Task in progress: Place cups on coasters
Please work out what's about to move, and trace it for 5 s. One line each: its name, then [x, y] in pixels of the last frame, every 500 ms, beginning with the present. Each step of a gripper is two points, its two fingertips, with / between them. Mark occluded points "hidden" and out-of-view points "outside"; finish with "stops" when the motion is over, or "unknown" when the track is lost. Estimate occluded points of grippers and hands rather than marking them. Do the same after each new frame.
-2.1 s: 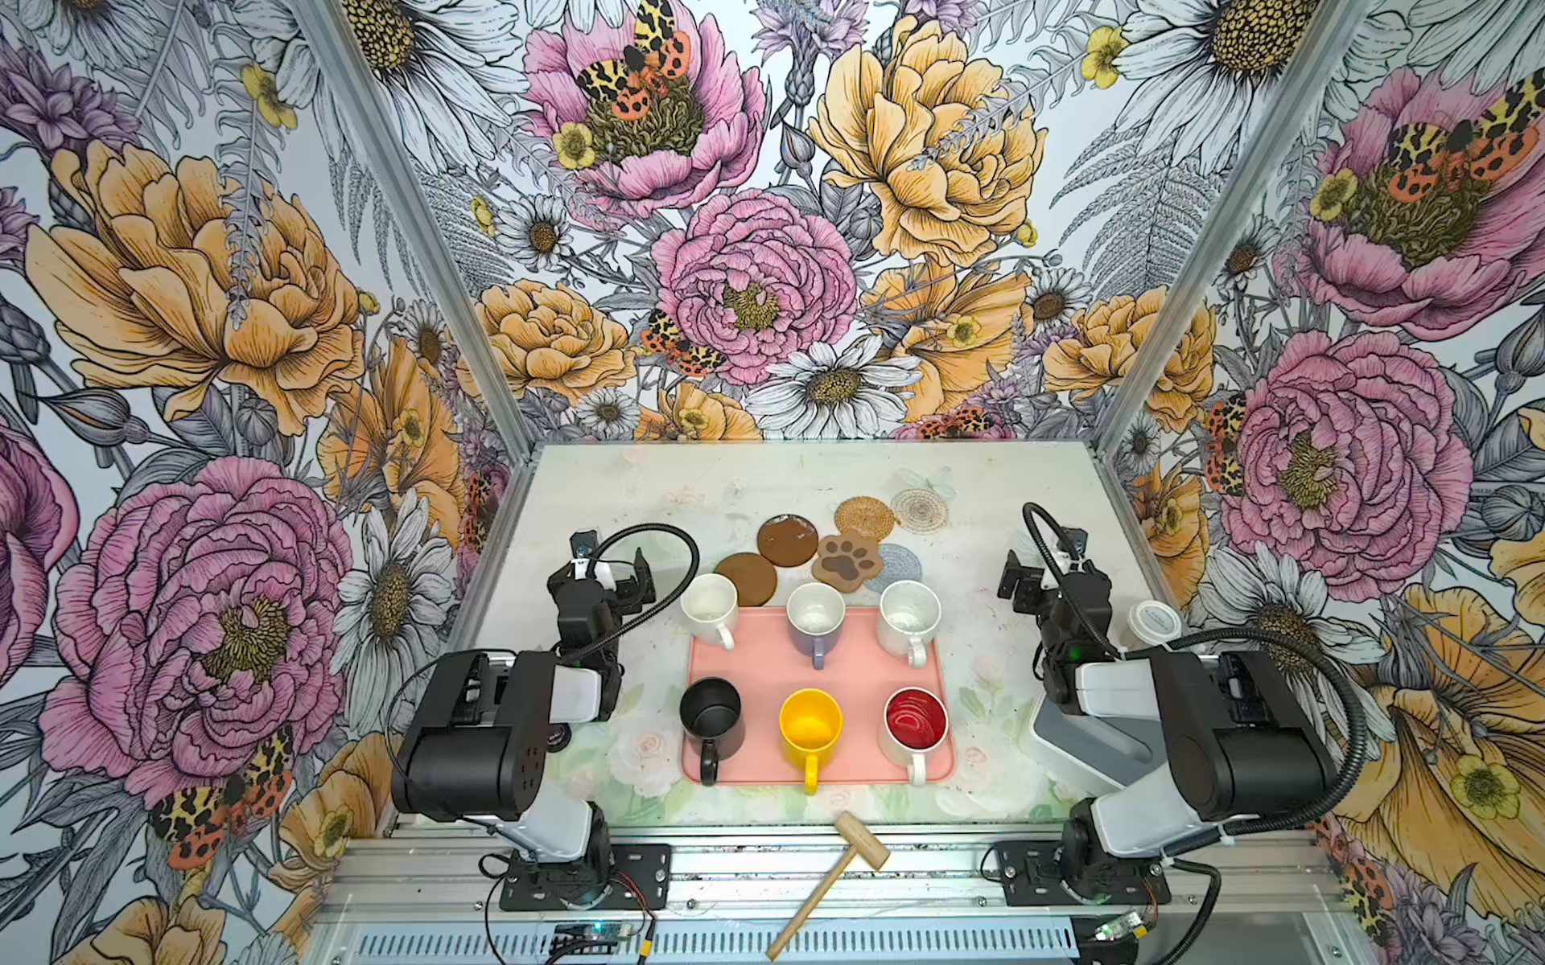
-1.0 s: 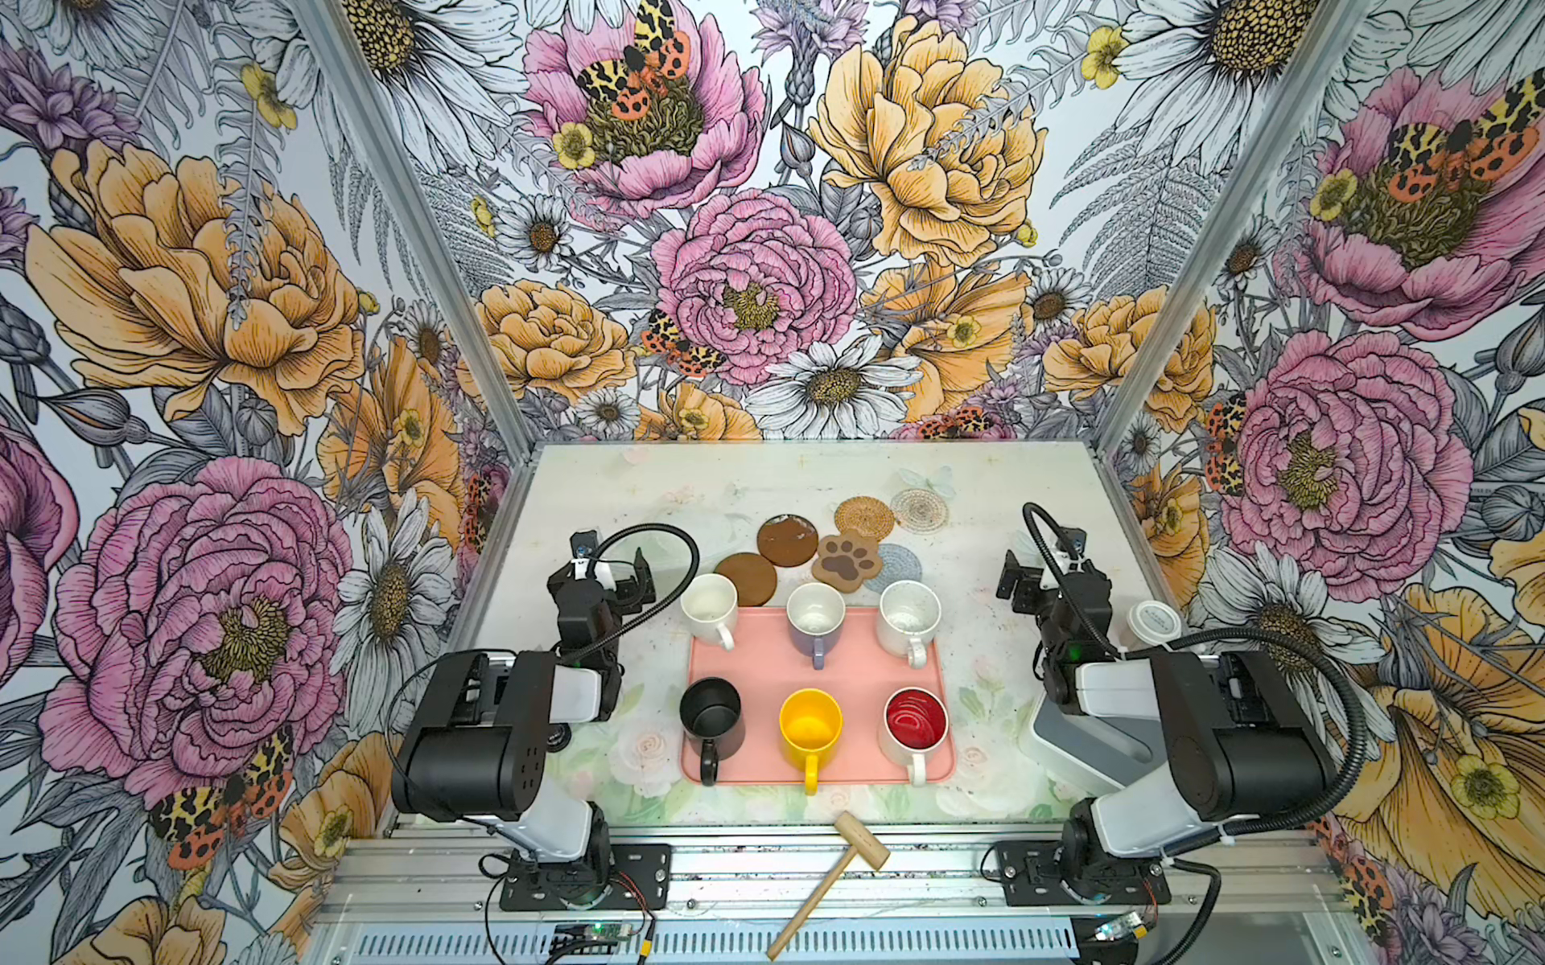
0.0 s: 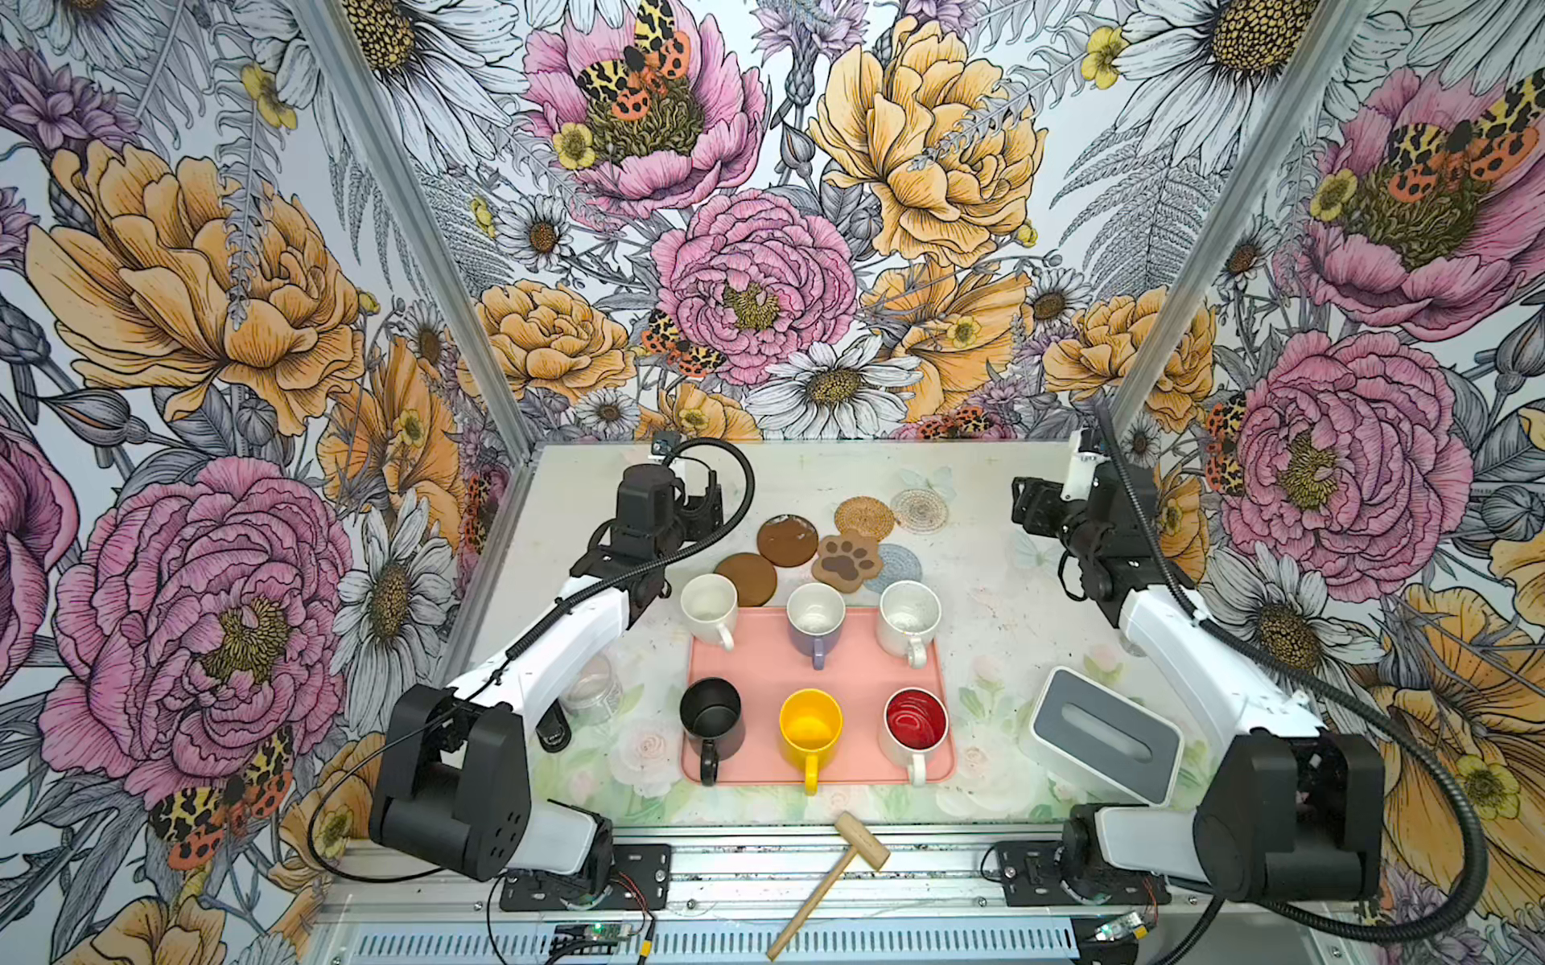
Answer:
pale woven coaster: [920, 509] [920, 509] [920, 509] [920, 509] [922, 511] [929, 523] [946, 543] [963, 557] [978, 560] stops
right gripper: [1014, 487]/[1028, 480] [961, 487]/[970, 478] [928, 492]/[937, 485] [920, 503]/[928, 496] [922, 509]/[929, 501] [931, 518]/[938, 511] [949, 540]/[956, 533] [963, 552]/[970, 545] [980, 552]/[987, 545] [981, 540]/[988, 532] [946, 514]/[954, 505]

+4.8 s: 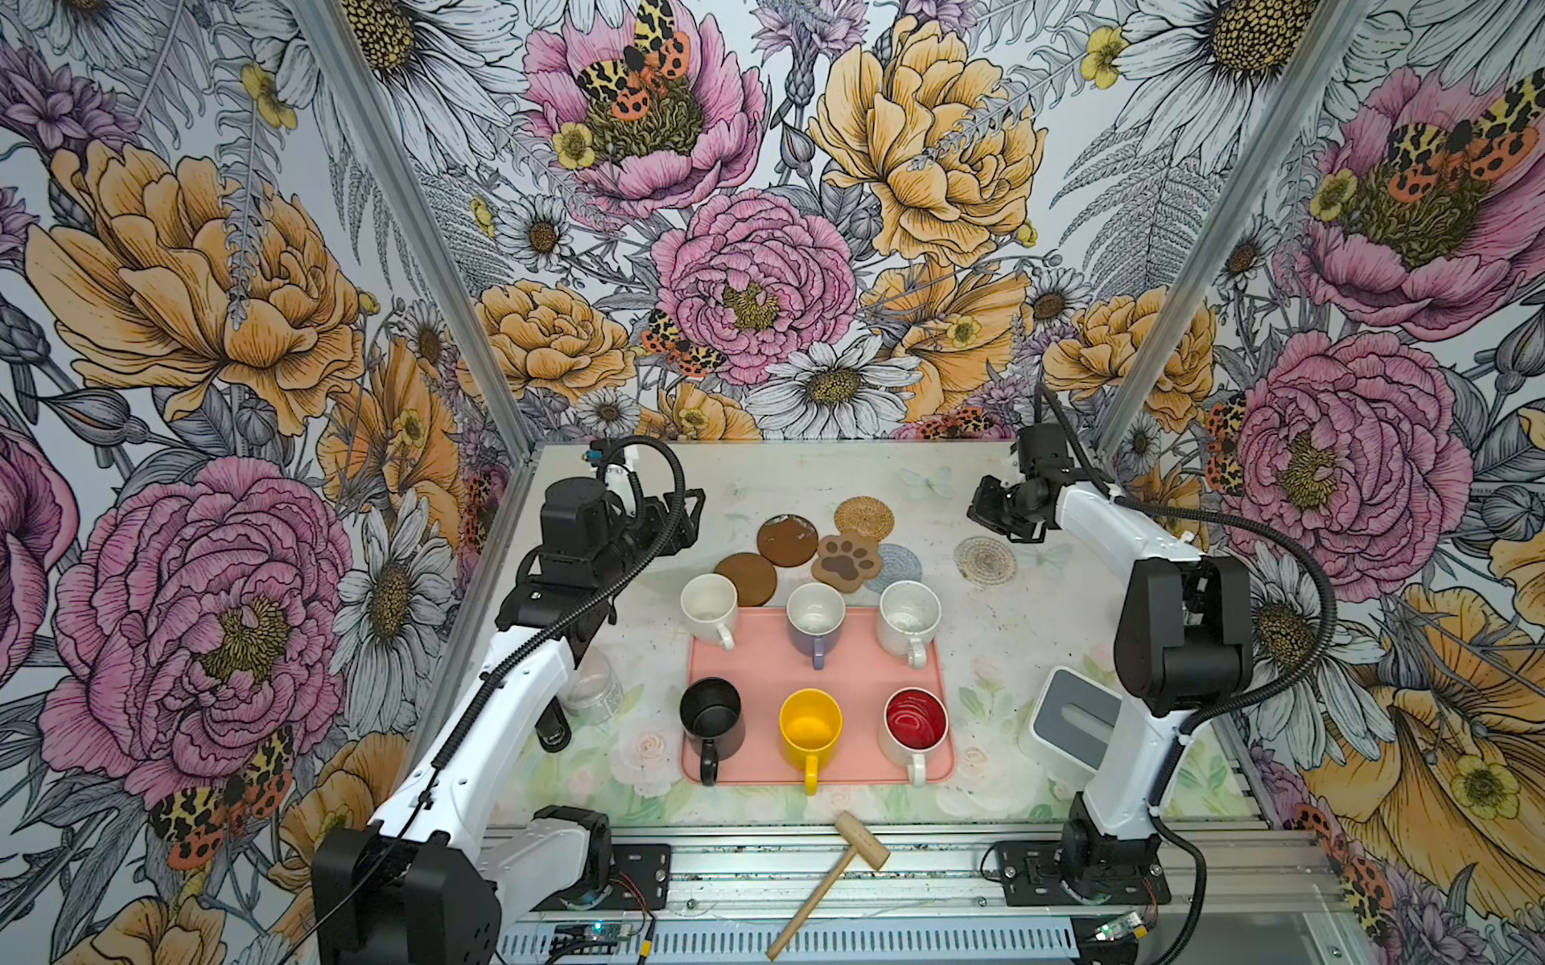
tan round coaster: [864, 519] [864, 519] [864, 519] [867, 519] [906, 530] [928, 546] stops
left gripper: [683, 497]/[703, 495] [694, 500]/[713, 498] [702, 503]/[721, 500] [707, 504]/[727, 502] [709, 506]/[728, 504] [711, 507]/[731, 504] [714, 508]/[733, 506] [716, 509]/[736, 507] stops
right gripper: [968, 516]/[975, 507] [903, 510]/[910, 502] [865, 511]/[873, 504] [867, 516]/[874, 509] [903, 525]/[910, 518] [921, 541]/[929, 534] [926, 548]/[933, 540] [925, 527]/[932, 520] [961, 536]/[968, 528] [976, 551]/[984, 544] [982, 552]/[990, 545]

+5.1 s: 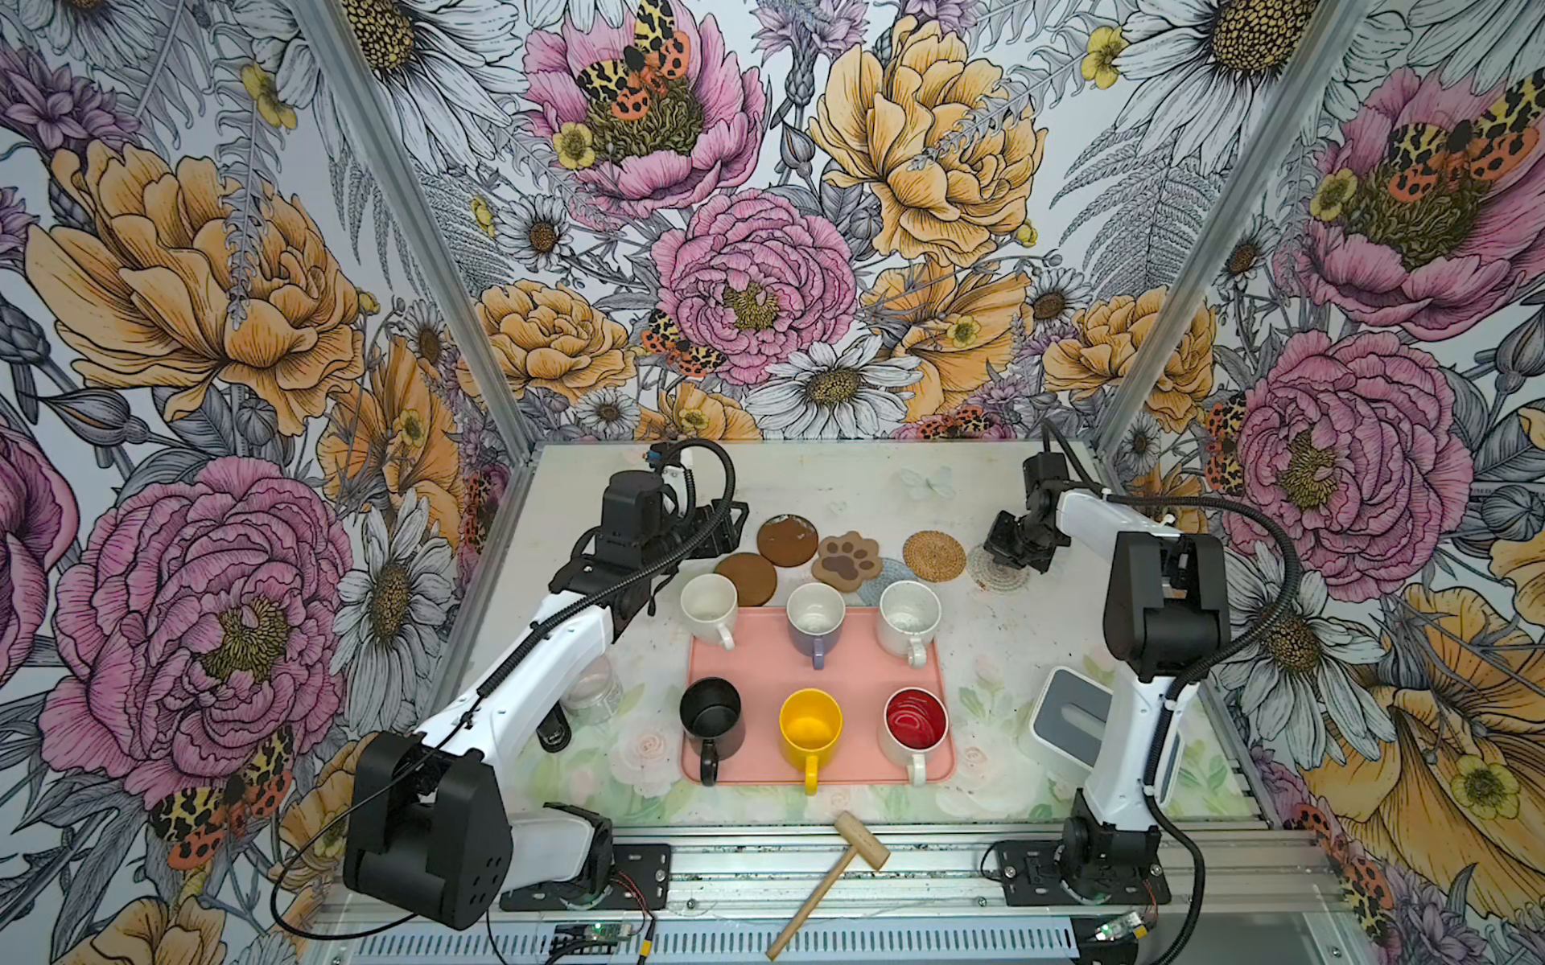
left gripper: [727, 509]/[746, 507] [727, 507]/[746, 504] [724, 504]/[744, 502] [724, 500]/[744, 497] [722, 487]/[740, 485] [719, 476]/[737, 474] [713, 467]/[730, 464] [698, 463]/[717, 461] [691, 460]/[709, 457] [701, 470]/[715, 466] [748, 529]/[762, 526]
right gripper: [982, 550]/[990, 543] [985, 541]/[992, 534] [983, 538]/[990, 531] [996, 506]/[1003, 499] [992, 493]/[999, 485] [984, 486]/[991, 477] [971, 479]/[978, 470] [945, 469]/[952, 462] [906, 461]/[914, 454] [847, 487]/[854, 480] [842, 487]/[849, 480]

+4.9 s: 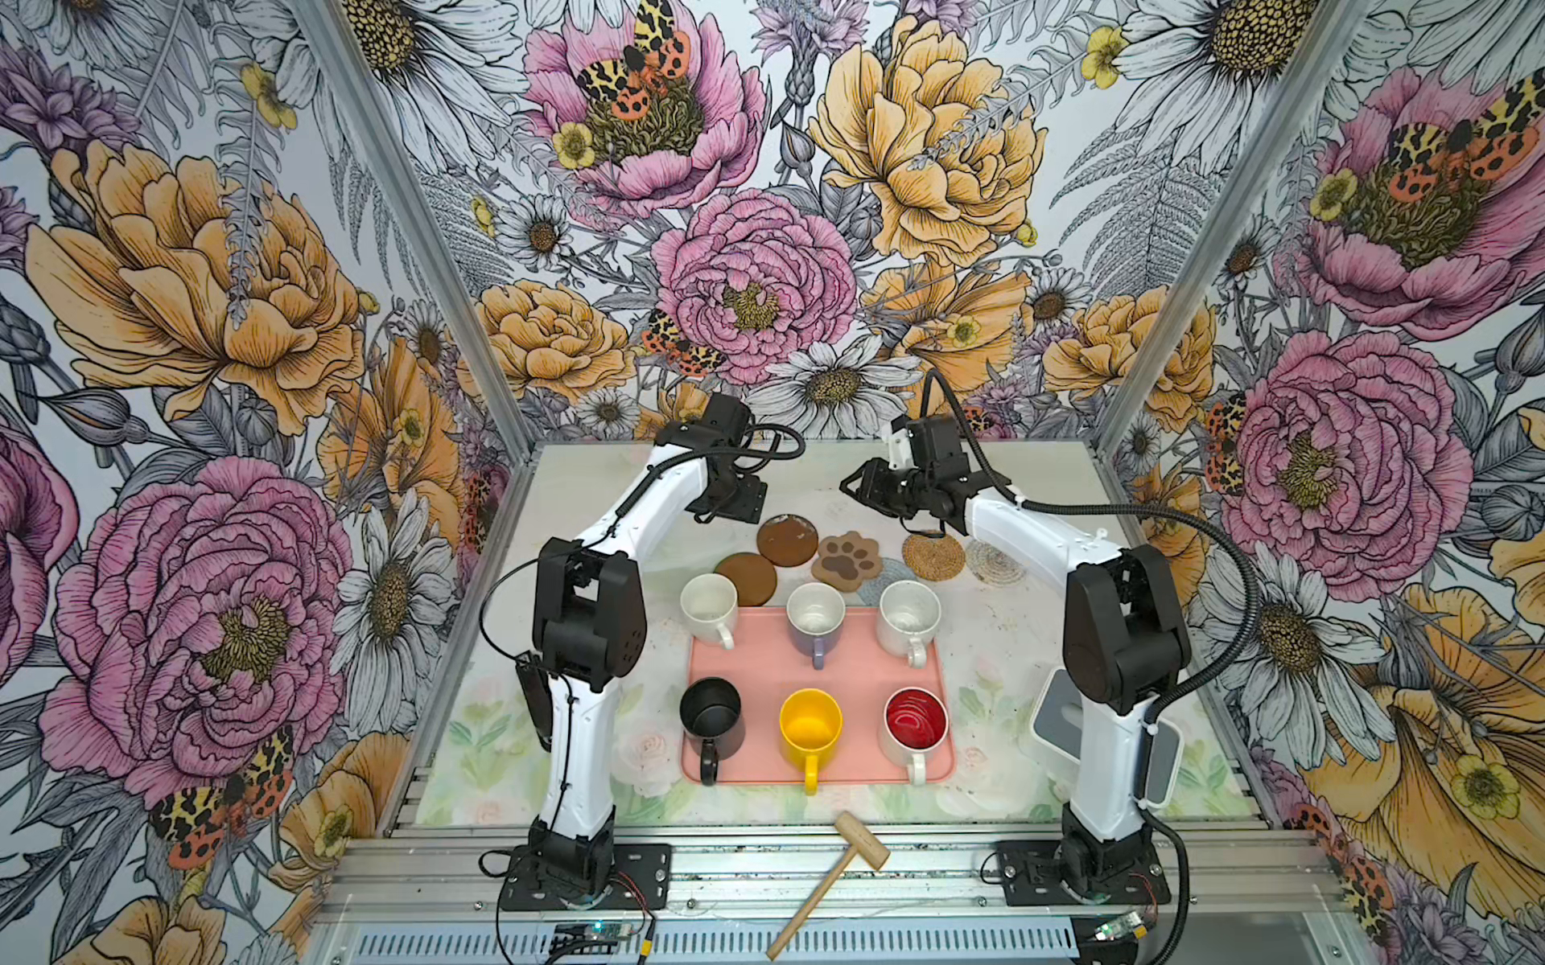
matte brown round coaster: [746, 579] [746, 579] [746, 579] [746, 579] [746, 579] [746, 579] [746, 579] [746, 579] [742, 579] [706, 569] [682, 557]
left gripper: [744, 521]/[758, 519] [760, 550]/[772, 545] [765, 567]/[777, 562] [766, 569]/[778, 564] [768, 571]/[780, 567] [768, 570]/[780, 565] [761, 568]/[773, 563] [768, 569]/[780, 564] [772, 576]/[784, 571] [737, 565]/[749, 560] [714, 547]/[726, 544]

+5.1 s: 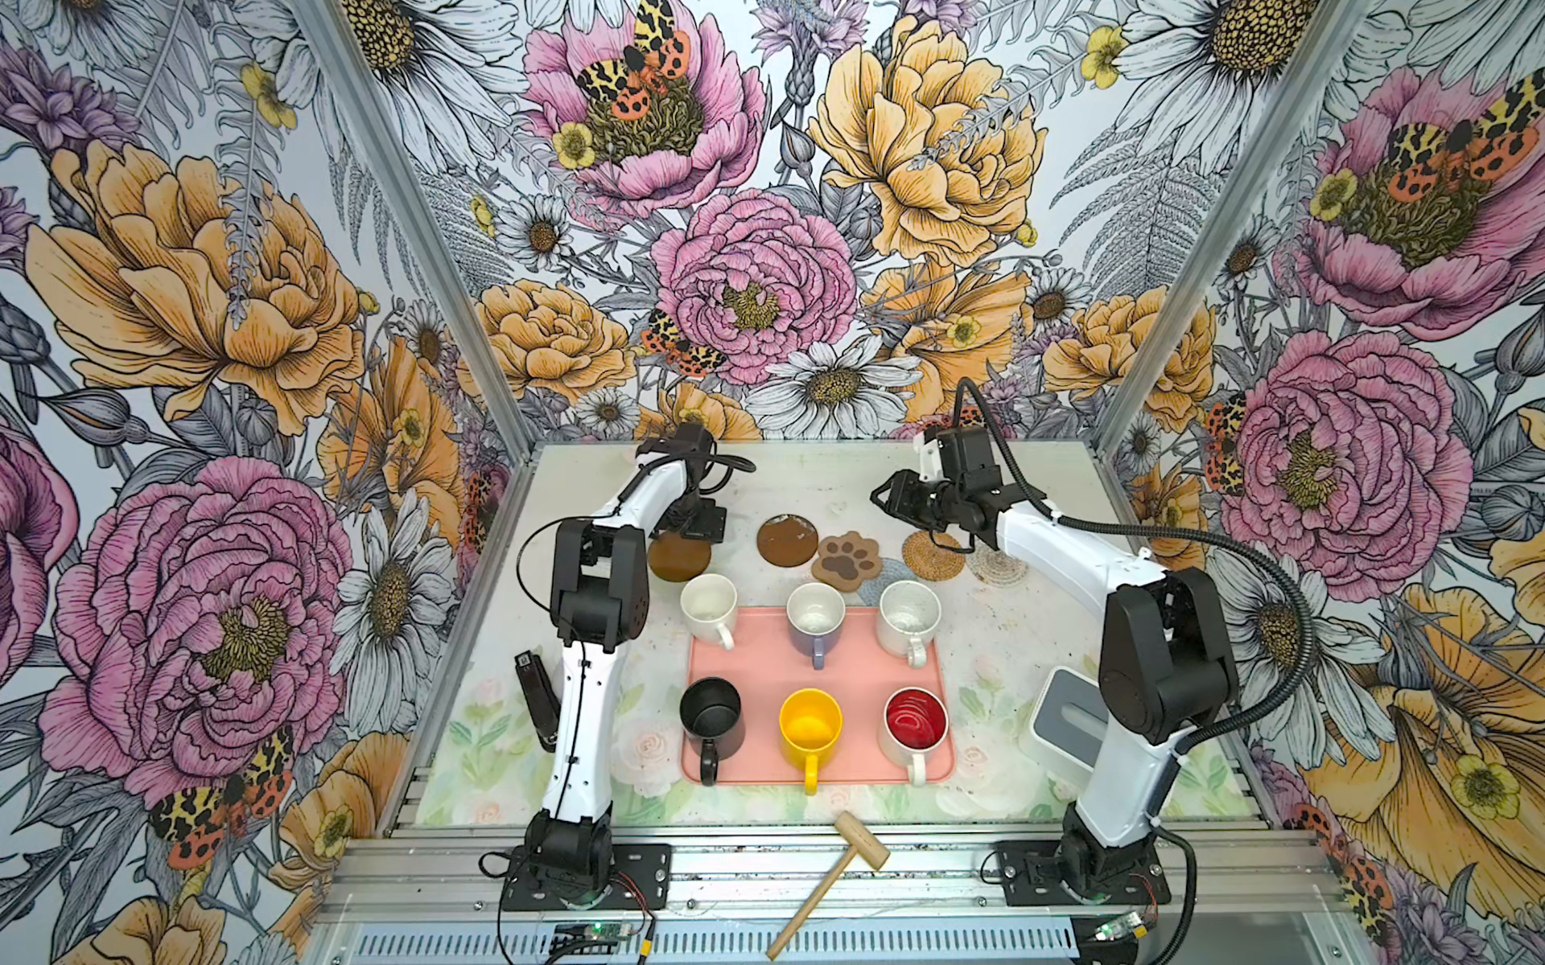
glossy brown round coaster: [787, 540] [787, 540] [787, 540] [787, 540] [787, 540] [772, 548] [750, 560] stops
left gripper: [710, 543]/[722, 540] [739, 507]/[753, 504] [757, 502]/[772, 500] [753, 515]/[768, 512] [753, 516]/[767, 514] [751, 515]/[765, 511] [754, 520]/[769, 515] [762, 510]/[777, 505] [784, 520]/[798, 515] stops
right gripper: [869, 497]/[876, 490] [857, 475]/[864, 468] [809, 497]/[816, 490] [812, 510]/[819, 503] [815, 524]/[823, 517] [800, 534]/[807, 526] [791, 534]/[798, 527] [819, 506]/[826, 499] [867, 527]/[874, 519] [877, 551]/[884, 544] [871, 566]/[878, 559]

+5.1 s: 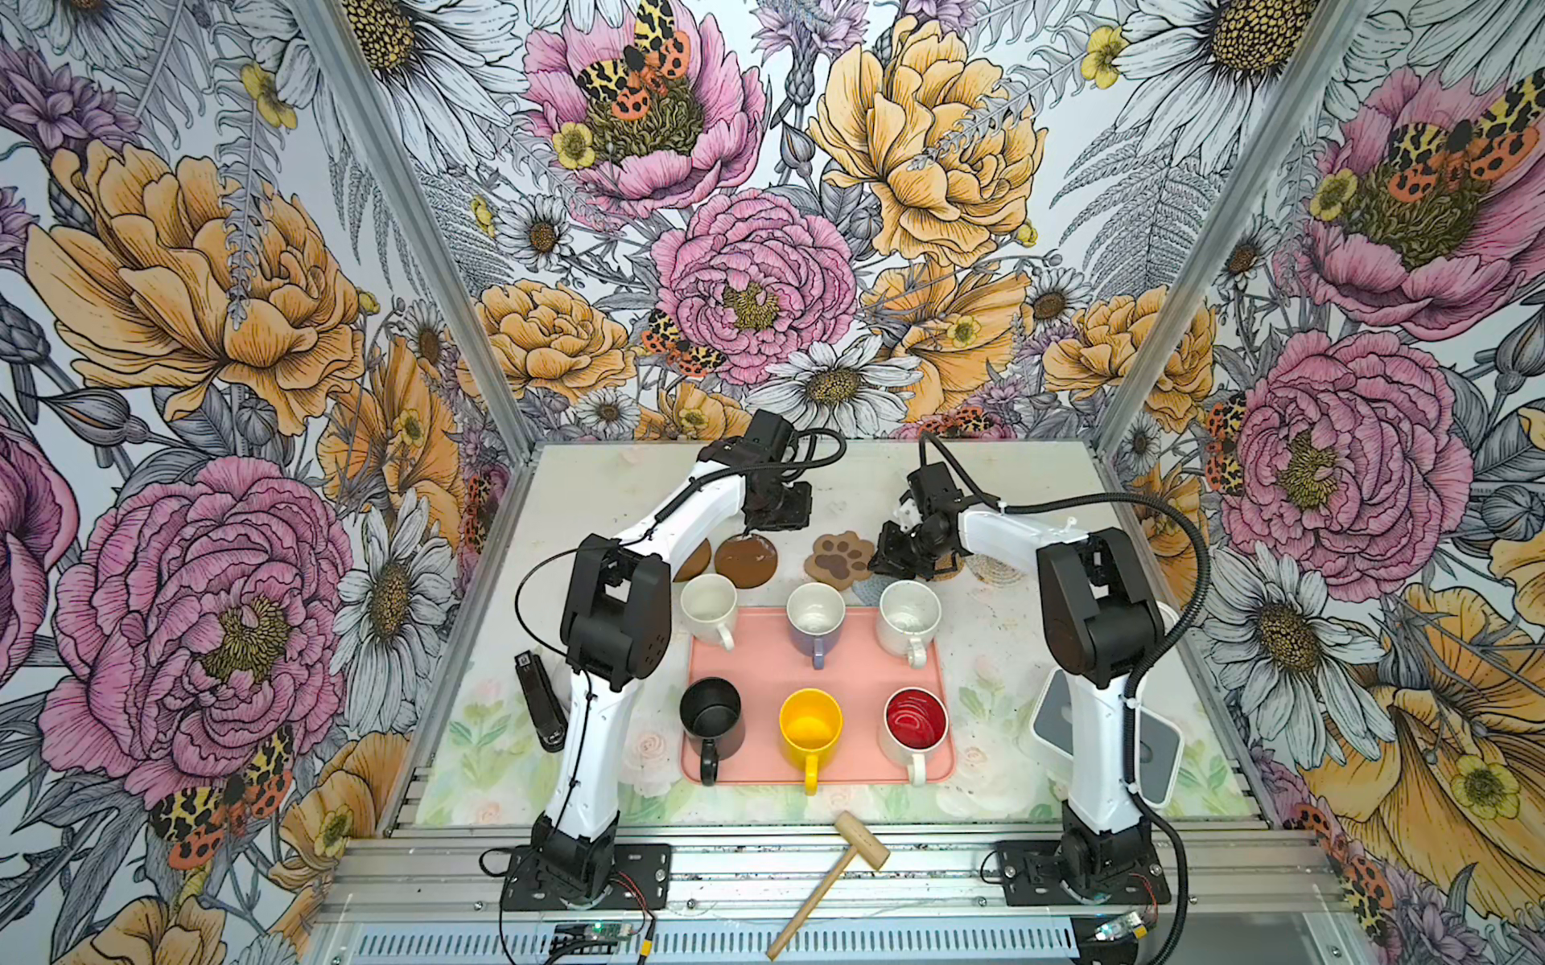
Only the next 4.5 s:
left gripper: [792, 528]/[806, 524] [792, 529]/[806, 526] [793, 528]/[807, 525] [788, 523]/[803, 518] [757, 518]/[772, 512] [727, 513]/[741, 506] [715, 511]/[729, 504] stops

